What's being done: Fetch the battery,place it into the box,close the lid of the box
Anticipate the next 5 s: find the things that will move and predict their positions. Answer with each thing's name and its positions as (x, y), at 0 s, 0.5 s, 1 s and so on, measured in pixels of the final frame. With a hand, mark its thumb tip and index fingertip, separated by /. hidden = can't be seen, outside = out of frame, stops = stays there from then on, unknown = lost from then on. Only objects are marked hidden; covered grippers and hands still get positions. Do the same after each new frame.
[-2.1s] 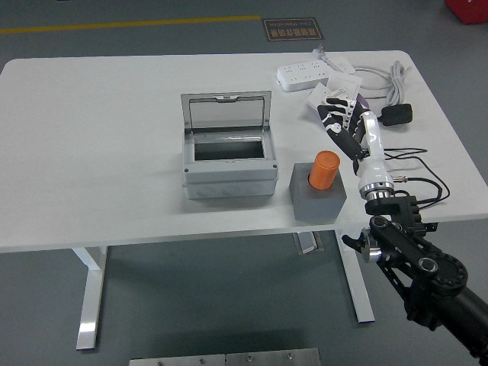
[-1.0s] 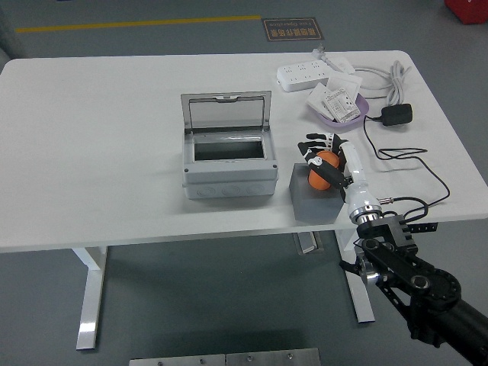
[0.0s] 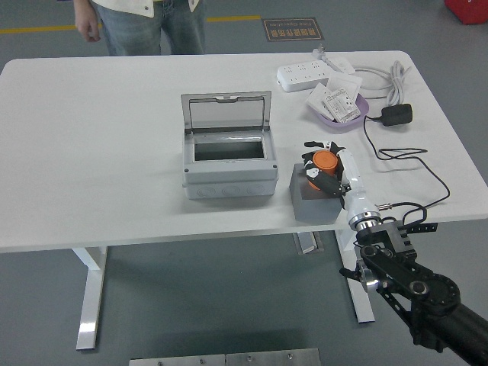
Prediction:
orange cylindrical battery: (323, 170) (323, 171) (325, 168) (329, 149) (294, 143) (250, 139) (227, 133) (230, 135) (237, 139) (238, 142) (235, 146)
black and white robot hand: (307, 160)/(305, 144) (308, 159)/(304, 147) (309, 155)/(305, 146) (310, 134)/(305, 123) (271, 137)/(265, 126) (226, 143)/(220, 131) (203, 139)/(196, 126) (207, 141)/(199, 128) (213, 144)/(206, 132) (213, 145)/(207, 134) (201, 148)/(198, 128)
human hand on the left: (98, 38)/(91, 41) (131, 27)/(125, 30) (151, 42)/(146, 47) (167, 44)/(163, 49) (179, 75)/(172, 85) (188, 102)/(181, 118) (188, 104)/(184, 119) (191, 112)/(184, 116) (194, 123)/(185, 115) stops
human hand on the right: outside outside outside outside outside (264, 84)/(279, 95) (257, 110)/(277, 127) (258, 113)/(276, 125) (258, 117)/(274, 123) stops

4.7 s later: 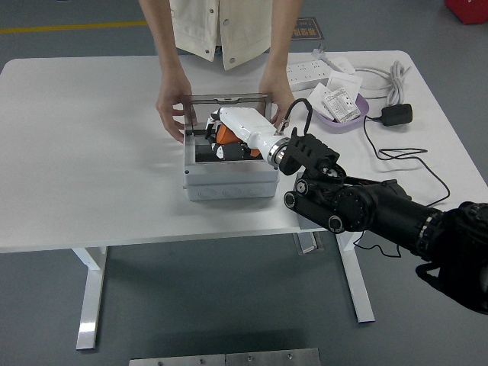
orange cylindrical battery: (238, 142) (232, 148) (226, 154) (216, 156) (211, 156) stops
transparent hinged box lid: (227, 113) (227, 113) (227, 113) (227, 113) (227, 113) (227, 113) (228, 116) (228, 125) (229, 137) (230, 146) (230, 146)
black and white robot hand: (213, 146)/(207, 134) (194, 150)/(192, 124) (180, 146)/(182, 109) (184, 112)/(189, 81) (191, 93)/(198, 69) (201, 101)/(211, 77) (198, 121)/(208, 95) (194, 144)/(201, 114) (195, 165)/(198, 131) (212, 159)/(215, 125) (270, 104)/(274, 77)
human hand on the left: (195, 124)/(185, 114) (195, 124)/(185, 114) (195, 124)/(185, 114) (195, 124)/(185, 114) (195, 124)/(185, 114) (195, 124)/(185, 114) (195, 124)/(185, 113) (194, 124)/(184, 113) (193, 120)/(187, 116) (133, 71)/(129, 81) outside
human hand on the right: (256, 119)/(273, 123) (256, 120)/(273, 123) (255, 120)/(273, 123) (255, 121)/(273, 123) (255, 121)/(272, 122) (255, 121)/(272, 122) (256, 120)/(272, 123) (257, 119)/(272, 122) (256, 117)/(273, 123) (200, 88)/(217, 96) outside

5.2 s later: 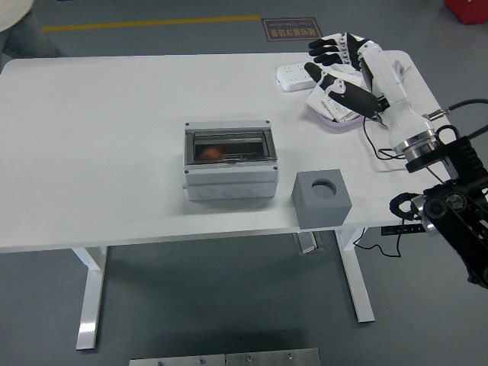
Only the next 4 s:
black and white robot hand: (307, 66)/(309, 45) (371, 77)/(370, 73) (368, 85)/(382, 59) (377, 88)/(393, 63) (393, 80)/(402, 64) (413, 63)/(382, 69) (419, 61)/(381, 67) (432, 58)/(393, 62) (441, 55)/(401, 59)

